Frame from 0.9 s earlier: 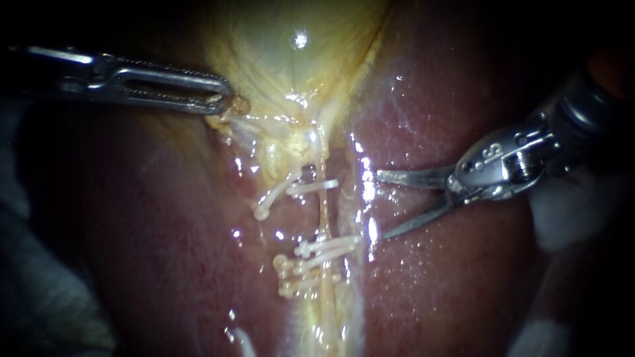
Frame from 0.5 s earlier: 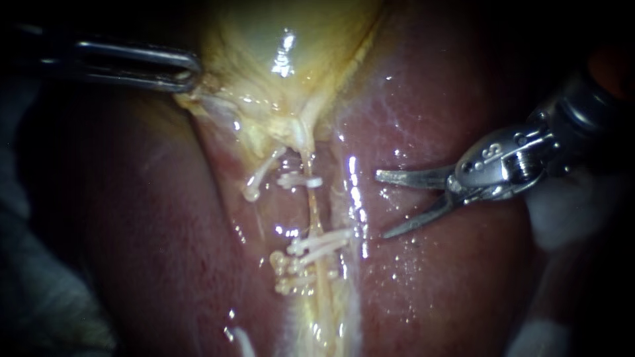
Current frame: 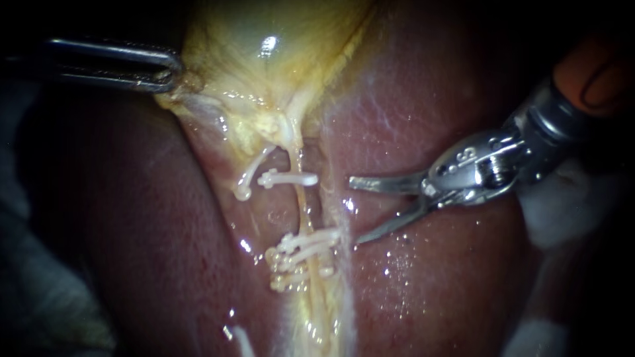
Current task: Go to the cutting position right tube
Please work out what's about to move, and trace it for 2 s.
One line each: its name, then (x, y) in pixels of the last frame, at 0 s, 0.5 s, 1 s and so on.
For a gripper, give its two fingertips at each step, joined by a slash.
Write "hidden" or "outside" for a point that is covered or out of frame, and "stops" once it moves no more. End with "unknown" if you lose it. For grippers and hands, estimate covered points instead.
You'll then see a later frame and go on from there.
right gripper: (349, 182)/(355, 243) (318, 186)/(325, 235) (281, 194)/(288, 239) (247, 209)/(259, 250) (235, 215)/(252, 257)

